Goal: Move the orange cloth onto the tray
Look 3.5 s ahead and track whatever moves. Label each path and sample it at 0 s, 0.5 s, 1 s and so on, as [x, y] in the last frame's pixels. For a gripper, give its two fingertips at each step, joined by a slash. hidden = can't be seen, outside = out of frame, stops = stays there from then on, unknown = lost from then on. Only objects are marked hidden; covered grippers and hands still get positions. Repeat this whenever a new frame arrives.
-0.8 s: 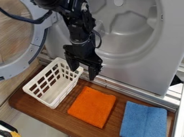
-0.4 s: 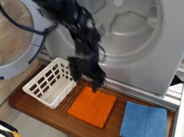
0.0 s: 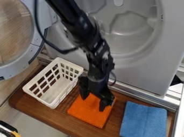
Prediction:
orange cloth: [92, 107] [94, 110] [95, 114] [88, 94] [71, 71] [53, 67] [54, 76] [55, 91]
black robot gripper: [84, 100]/[101, 111] [88, 106]/[101, 115] [92, 112]/[100, 118] [85, 95]/[89, 99] [67, 74]/[70, 76] [49, 70]/[52, 72] [48, 70]/[55, 75] [46, 68]/[61, 78]

